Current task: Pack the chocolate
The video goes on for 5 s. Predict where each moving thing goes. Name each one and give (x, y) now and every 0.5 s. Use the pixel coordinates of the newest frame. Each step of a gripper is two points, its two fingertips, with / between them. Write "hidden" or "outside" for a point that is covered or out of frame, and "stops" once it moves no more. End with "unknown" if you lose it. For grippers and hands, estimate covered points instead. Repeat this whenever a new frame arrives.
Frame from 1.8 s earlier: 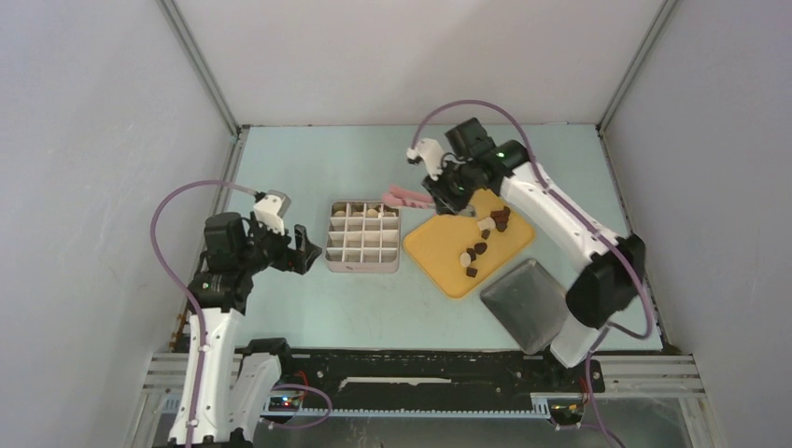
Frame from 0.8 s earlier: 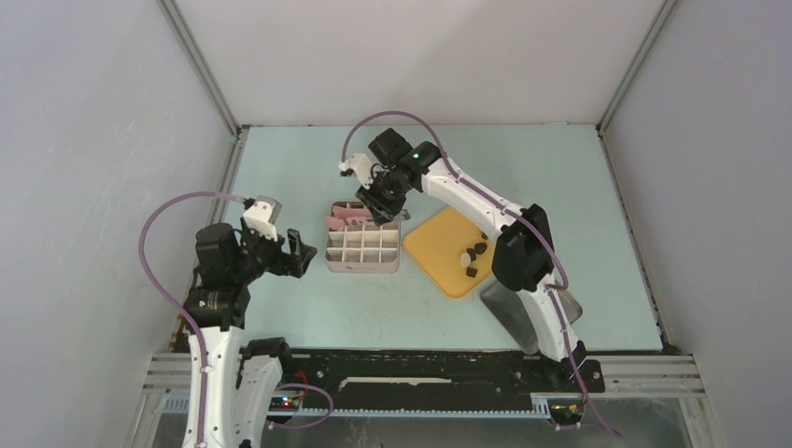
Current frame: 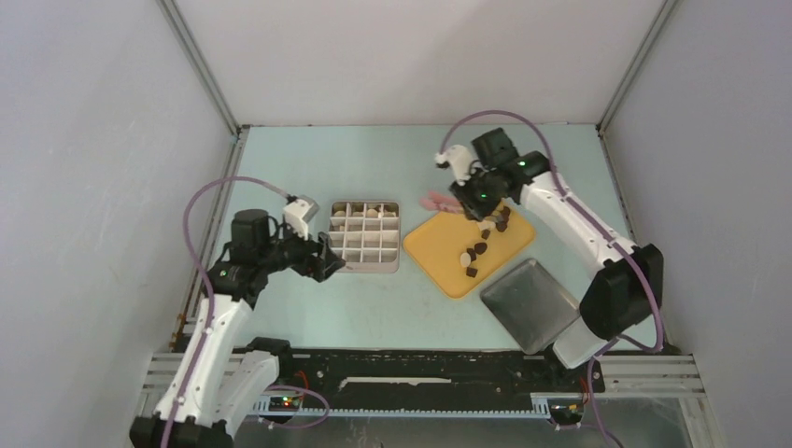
pink-tipped tongs: (460, 208) (490, 220) (500, 228) (488, 230) (440, 223) (385, 215) (383, 215) (382, 214) (383, 214) (431, 216) (483, 240)
white chocolate 2: (483, 225) (481, 222) (475, 220) (460, 221) (408, 219) (349, 217) (350, 219) (350, 221) (352, 225) stops
robot's left gripper: (322, 247)/(344, 261) (332, 255)/(352, 269) (331, 255)/(351, 270) (330, 254)/(351, 270) (325, 251)/(346, 266) (307, 242)/(332, 256) stops
robot's right gripper: (467, 217)/(472, 211) (506, 230)/(512, 225) (510, 240)/(516, 235) (508, 244)/(512, 241) (445, 221)/(447, 217) (397, 222)/(398, 218) (395, 228)/(398, 221) (397, 219)/(399, 214) (396, 220)/(399, 213) (439, 228)/(443, 222) (501, 254)/(505, 249)

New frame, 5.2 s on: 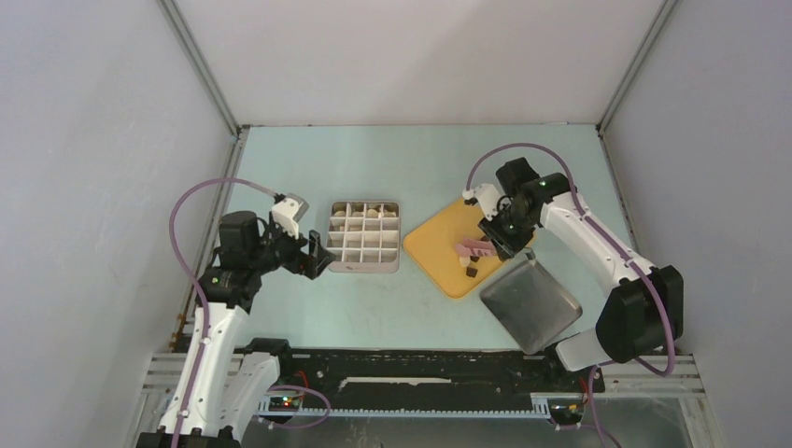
pink-tipped tongs: (493, 251) (490, 256) (486, 263) (471, 243) (428, 209) (400, 218) (403, 220) (428, 222) (499, 231) (514, 226) (512, 226)
white oval chocolate: (465, 260) hidden (454, 261) (438, 237) (392, 201) (365, 215) (370, 219) hidden (372, 228) stops
robot's right gripper: (502, 258)/(506, 253) (501, 265)/(507, 258) (499, 272)/(504, 265) (489, 251)/(492, 247) (440, 219)/(442, 215) (417, 226)/(418, 223) (417, 229)/(420, 223) (426, 218)/(430, 212) (508, 240)/(513, 235) (524, 234)/(530, 230) (522, 235)/(528, 231)

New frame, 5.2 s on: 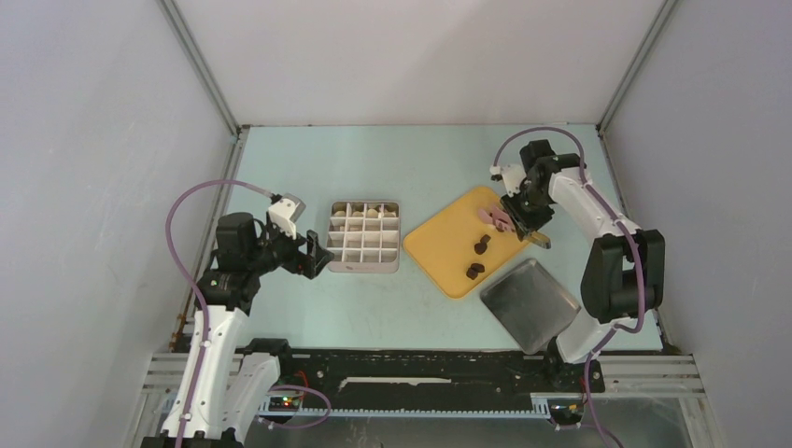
pink-tipped tongs: (511, 226) (511, 232) (495, 224) (468, 219) (458, 225) (485, 230) (485, 234) (467, 223) (432, 219) (417, 219) (426, 215)
white chocolate 3: (485, 218) (483, 224) (470, 231) (459, 235) (457, 234) (457, 234) (455, 234) (435, 222) (399, 220) (387, 225) (389, 227)
robot's right gripper: (522, 238)/(528, 234) (522, 244)/(528, 240) (518, 239)/(523, 235) (472, 223)/(475, 219) (471, 233)/(474, 230) (500, 238)/(505, 233) (494, 243)/(500, 238) (487, 238)/(490, 235) (433, 221)/(435, 217) stops

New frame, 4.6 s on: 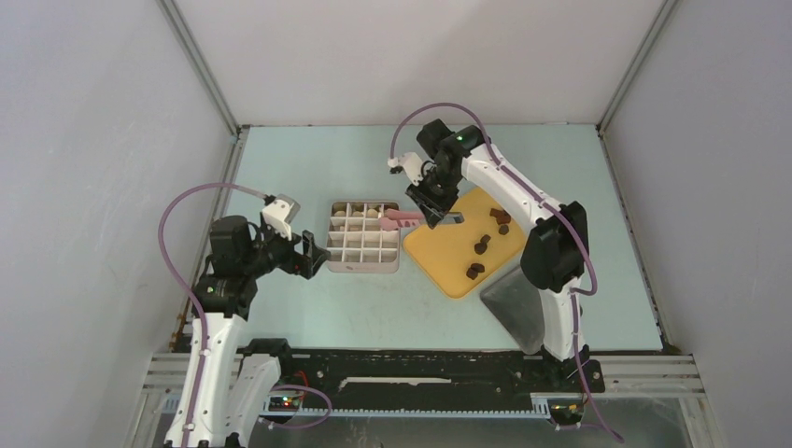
pink-tipped tongs: (417, 219) (429, 214) (459, 233) (489, 252) (512, 266) (510, 272) (509, 274) (503, 275) (491, 251) (415, 228) (380, 231)
dark oval chocolate: (478, 267) (478, 267) (478, 267) (478, 267) (478, 267) hidden (476, 271) (472, 270) (458, 243) (378, 230) (345, 236)
robot's right gripper: (431, 226)/(435, 221) (444, 223)/(448, 217) (512, 261)/(517, 256) (521, 269)/(526, 264) (523, 277)/(529, 271) (523, 283)/(528, 276) (521, 284)/(527, 278) (518, 284)/(522, 279) (506, 261)/(510, 256) (431, 235)/(433, 230) (389, 236)/(391, 231)

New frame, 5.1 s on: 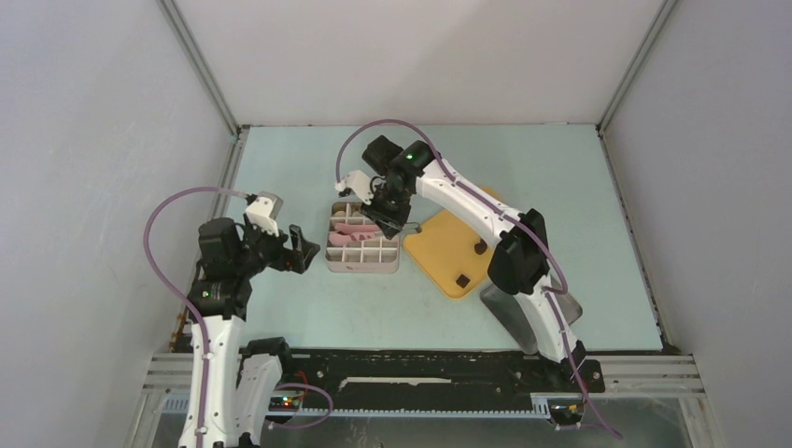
pink-tipped tongs: (371, 233) (371, 232) (422, 241) (479, 263) (490, 276) (494, 281) (451, 247) (392, 225) (384, 232) (403, 225) (487, 234)
dark square chocolate: (463, 281) (463, 281) (463, 281) (464, 283) (465, 284) (464, 281) (415, 247) (356, 230) (352, 242) stops
robot's right gripper: (389, 236)/(390, 232) (386, 238)/(389, 230) (428, 238)/(431, 230) (506, 279)/(511, 270) (504, 285)/(510, 275) (509, 288)/(512, 284) (468, 241)/(470, 237) (398, 228)/(400, 224) (397, 238)/(400, 230) (411, 230)/(414, 223) (501, 243)/(506, 237)

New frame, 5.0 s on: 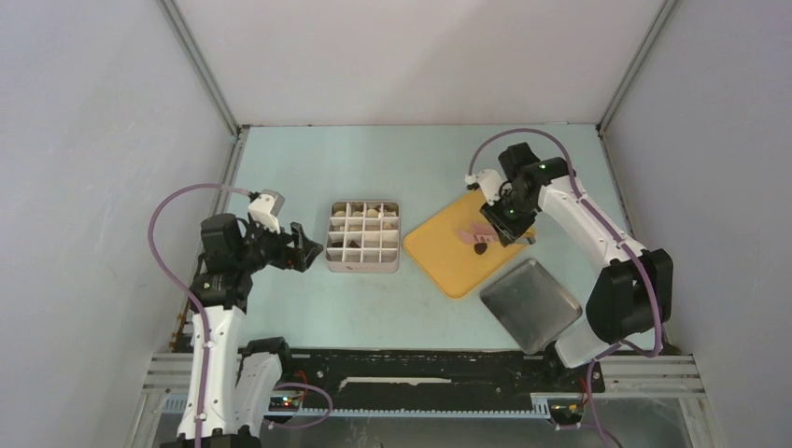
pink-tipped tongs: (494, 235) (505, 236) (494, 237) (451, 229) (413, 224) (406, 232) (458, 230) (503, 248) (506, 248) (492, 247) (439, 234)
small dark round chocolate: (485, 239) (485, 238) (465, 234) (418, 228) (378, 226) (373, 242) stops
dark heart-shaped chocolate: (480, 248) (481, 248) (481, 250) (481, 250) (481, 250) (481, 250) (481, 250) (481, 250) (479, 249) (462, 247) (406, 239)
robot's right gripper: (504, 243)/(509, 238) (513, 243)/(519, 237) (523, 252)/(526, 249) (480, 227)/(482, 224) (422, 230)/(423, 227) (420, 239)/(423, 232) (469, 237)/(473, 231) (516, 257)/(522, 251) (519, 255)/(525, 248) (503, 253)/(505, 249) (449, 238)/(450, 234)

